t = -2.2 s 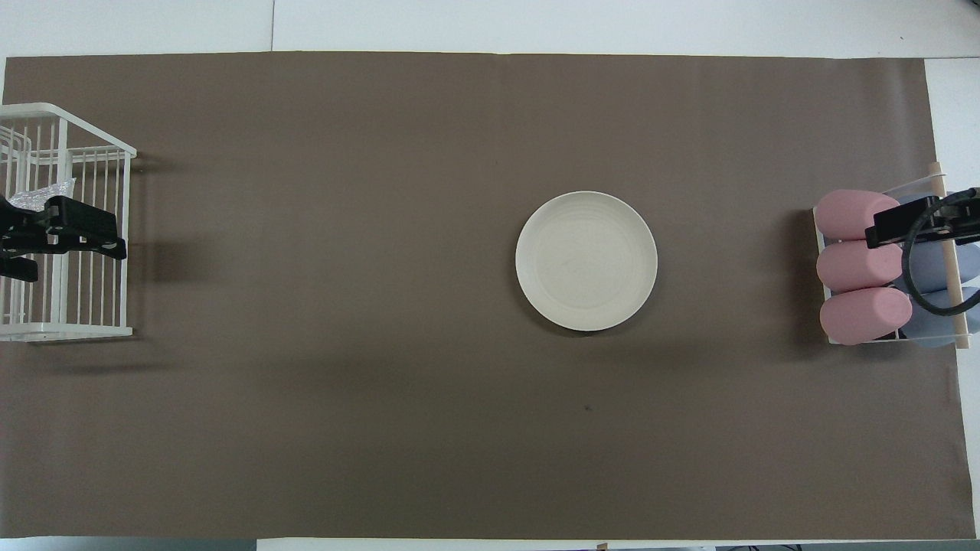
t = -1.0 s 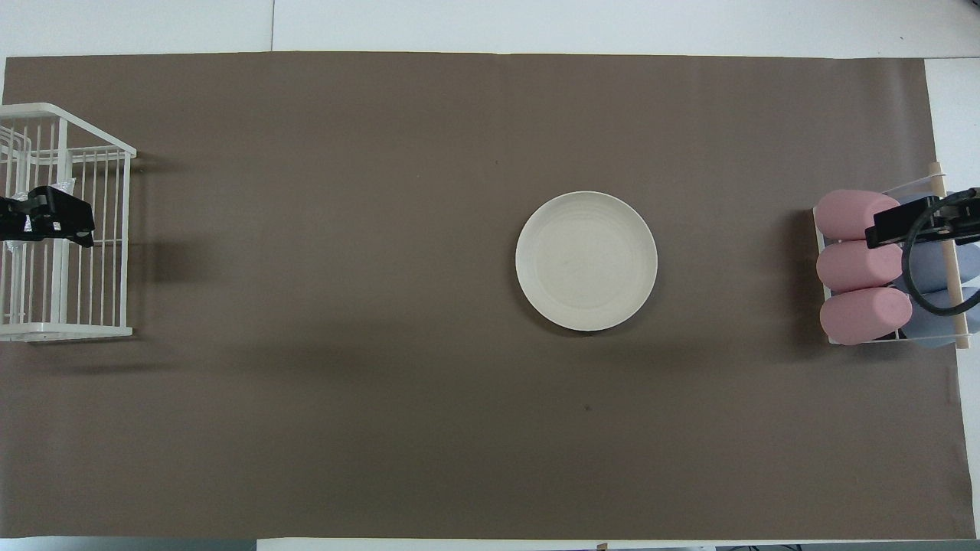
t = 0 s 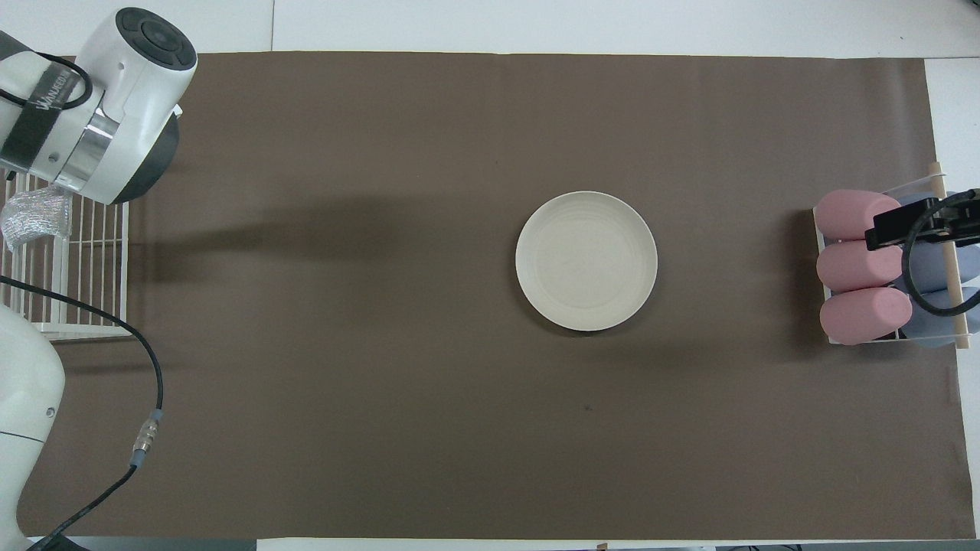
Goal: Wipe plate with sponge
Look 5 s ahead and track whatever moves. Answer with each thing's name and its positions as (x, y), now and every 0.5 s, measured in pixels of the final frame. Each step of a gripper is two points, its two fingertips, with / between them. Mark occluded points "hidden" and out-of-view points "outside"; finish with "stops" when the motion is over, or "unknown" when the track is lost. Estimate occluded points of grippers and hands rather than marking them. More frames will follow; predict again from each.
silver mesh sponge: (37, 216) (37, 216) (36, 217) (47, 227) (78, 250) (151, 267) (231, 281) (311, 323) (386, 385) (418, 402) (417, 403)
robot's left gripper: (89, 191)/(5, 174) (88, 198)/(9, 176) (54, 194)/(40, 190) (54, 197)/(50, 196) (91, 227)/(86, 227) (107, 239)/(104, 241) (218, 253)/(217, 255) (328, 314)/(328, 316) (360, 358)/(360, 359) (396, 372)/(396, 373) (396, 373)/(396, 373)
robot's right gripper: (956, 235)/(872, 239) (956, 235)/(872, 239) (956, 235)/(872, 239) (956, 235)/(872, 239) (956, 235)/(872, 239) (937, 238)/(852, 237) (865, 266)/(781, 240) (653, 340)/(602, 265) (545, 397)/(514, 313) (483, 427)/(472, 338) (423, 455)/(419, 369)

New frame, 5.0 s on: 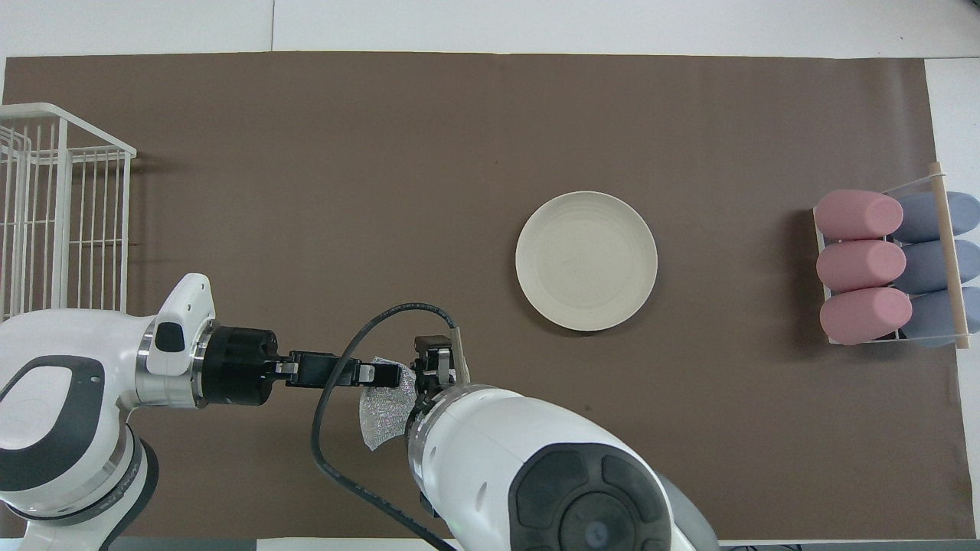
silver mesh sponge: (416, 403) (414, 403) (412, 405) (438, 379) (495, 322) (541, 292) (581, 285) (598, 276) (559, 279) (599, 266) (574, 273)
robot's left gripper: (396, 373)/(396, 373) (395, 375)/(395, 375) (396, 380)/(396, 380) (389, 382)/(389, 384) (362, 388)/(347, 391) (309, 374)/(271, 378) (271, 357)/(218, 362) (264, 350)/(209, 355) stops
robot's right gripper: (424, 455)/(421, 369) (431, 448)/(426, 370) (426, 412)/(424, 397) (436, 406)/(434, 395) (530, 295)/(527, 287) (561, 294)/(557, 288) (605, 270)/(600, 264) (598, 266)/(594, 260) (558, 277)/(554, 271) (613, 251)/(609, 245) (571, 269)/(567, 263)

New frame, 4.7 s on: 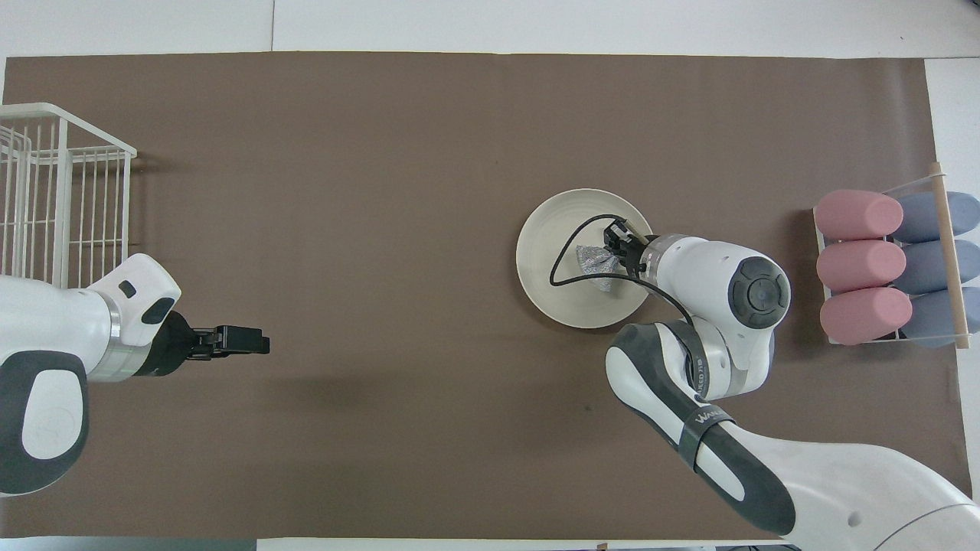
silver mesh sponge: (600, 266) (558, 278) (541, 287) (494, 320) (449, 353) (455, 348) (459, 346) (459, 346) (460, 348) (461, 349) (405, 341)
robot's left gripper: (263, 344)/(208, 352) (263, 344)/(208, 352) (258, 335)/(205, 349) (306, 293)/(281, 327) (323, 277)/(321, 322) (422, 327)/(405, 363) (430, 335)/(418, 362) (430, 349)/(429, 351) (429, 351)/(428, 353) (417, 345)/(416, 347) (365, 337)/(363, 340)
robot's right gripper: (611, 252)/(607, 246) (561, 274)/(558, 268) (557, 281)/(553, 274) (585, 300)/(581, 288) (470, 365)/(467, 354) (475, 357)/(472, 346) (477, 354)/(474, 343) (478, 353)/(475, 342) (520, 346)/(500, 310) (651, 301)/(582, 248) (844, 247)/(759, 224)

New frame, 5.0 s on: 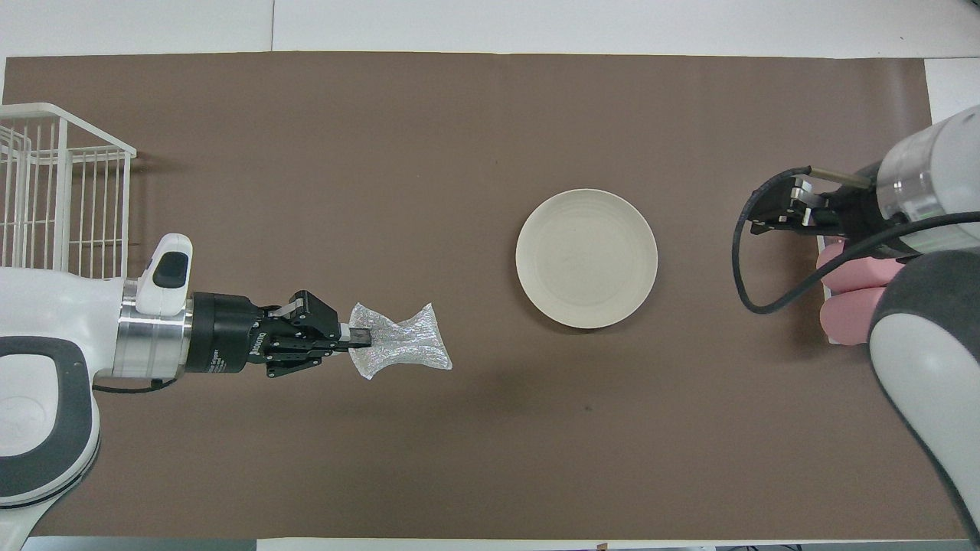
silver mesh sponge: (400, 340) (325, 341) (259, 346) hidden hidden hidden hidden hidden hidden (43, 239) (43, 239)
robot's left gripper: (362, 338)/(360, 340) (294, 338)/(292, 339) (206, 338)/(202, 339) (121, 313)/(116, 312) (34, 266)/(29, 265) (23, 220)/(19, 219) (43, 222)/(39, 221) (45, 224)/(28, 220) (78, 227)/(4, 210) (104, 230)/(27, 219) (96, 224)/(1, 236)
robot's right gripper: (853, 245)/(768, 224) (911, 228)/(825, 224) (927, 235)/(843, 236) (945, 232)/(861, 233) stops

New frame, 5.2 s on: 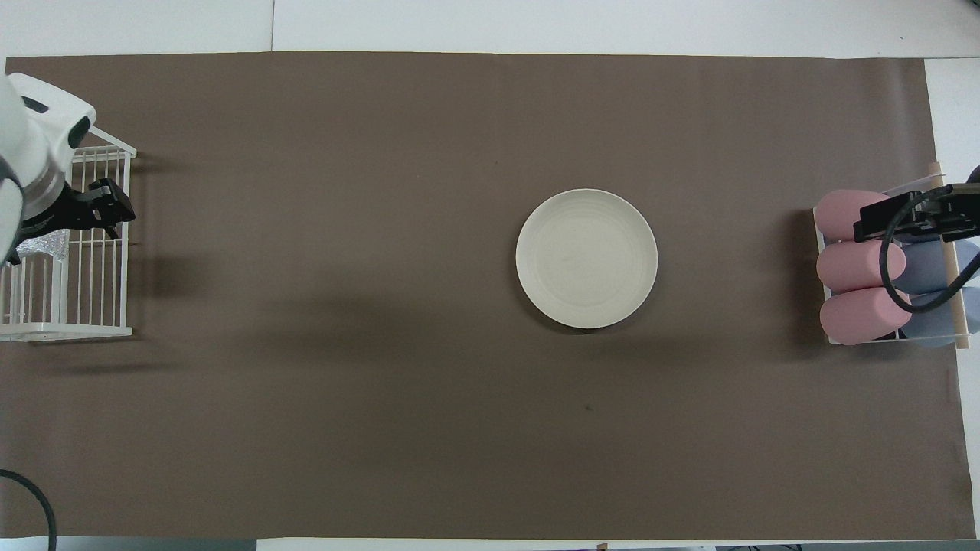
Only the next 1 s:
robot's left gripper: (103, 230)/(10, 253) (119, 250)/(34, 278) (119, 241)/(33, 268)

